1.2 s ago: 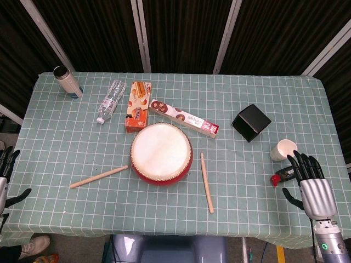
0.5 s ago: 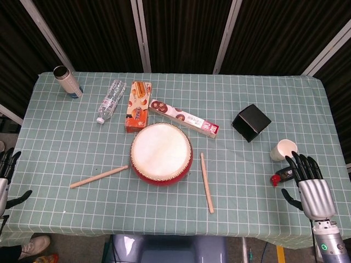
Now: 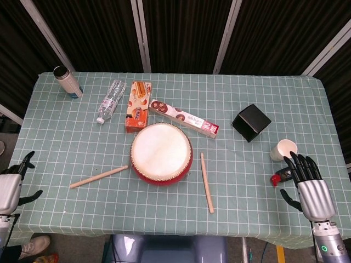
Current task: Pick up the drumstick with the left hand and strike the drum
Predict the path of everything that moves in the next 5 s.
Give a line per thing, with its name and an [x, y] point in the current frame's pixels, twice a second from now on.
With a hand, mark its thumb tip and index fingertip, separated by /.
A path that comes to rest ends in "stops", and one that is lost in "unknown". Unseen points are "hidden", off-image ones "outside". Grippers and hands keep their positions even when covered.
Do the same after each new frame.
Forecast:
wooden drumstick: [99, 177] [99, 177] [99, 177] [99, 177] [99, 177] [99, 177] [100, 177] [101, 173] [101, 164] [114, 149] [120, 157]
left robot hand: [42, 191]/[33, 152] [72, 187]/[71, 172] [86, 187]/[86, 176] [86, 186]/[86, 176] [86, 185]/[86, 175] [90, 183]/[90, 175] [93, 182]/[92, 176] [92, 177]/[92, 172] [90, 167]/[91, 161] [103, 153]/[103, 147] [110, 160]/[111, 155]

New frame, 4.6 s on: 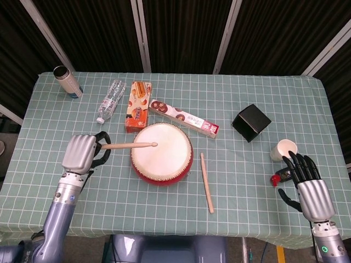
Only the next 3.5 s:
wooden drumstick: [120, 146] [120, 159] [133, 145] [130, 153] [130, 156] [117, 165] [103, 174] [97, 179]
left robot hand: [109, 150]/[109, 144] [110, 163]/[111, 157] [121, 148]/[122, 142] [118, 155]/[119, 150] [119, 159]/[120, 153] [107, 167]/[107, 162] [91, 179]/[93, 165] [82, 186]/[86, 161]

